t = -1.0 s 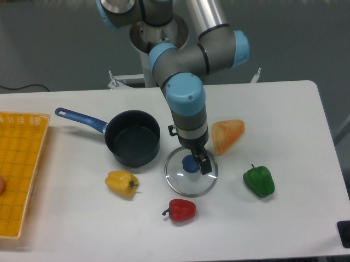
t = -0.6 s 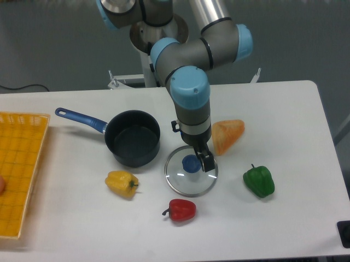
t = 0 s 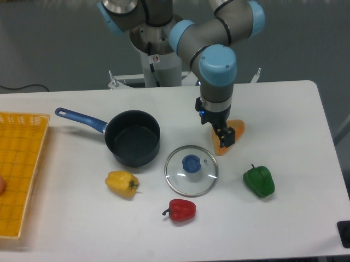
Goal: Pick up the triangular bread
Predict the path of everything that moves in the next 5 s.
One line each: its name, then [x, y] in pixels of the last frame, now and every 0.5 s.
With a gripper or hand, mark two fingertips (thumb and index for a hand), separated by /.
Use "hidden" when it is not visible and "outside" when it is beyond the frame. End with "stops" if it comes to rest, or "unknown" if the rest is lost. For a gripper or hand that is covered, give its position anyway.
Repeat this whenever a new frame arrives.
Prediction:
triangular bread: [226, 136] [226, 136] [226, 136] [226, 136] [227, 136] [228, 135] [230, 133] [230, 131] [226, 127] [207, 129] [182, 127]
red bell pepper: [181, 210] [161, 207] [148, 206] stops
glass lid with blue knob: [191, 171] [191, 171] [191, 172] [201, 195] [205, 199] stops
human hand: outside [171, 222]/[177, 204] [177, 222]/[183, 195] [193, 225]/[204, 218] [191, 240]/[203, 234] outside outside outside outside outside outside
gripper: [227, 142]/[209, 121] [236, 137]/[219, 116] [242, 135]/[228, 113] [240, 142]/[226, 120] [236, 143]/[222, 122] [234, 143]/[222, 123] [233, 133]/[231, 129] [234, 130]/[233, 129] [229, 126]/[228, 124] [208, 130]/[207, 128] [184, 128]/[183, 127]

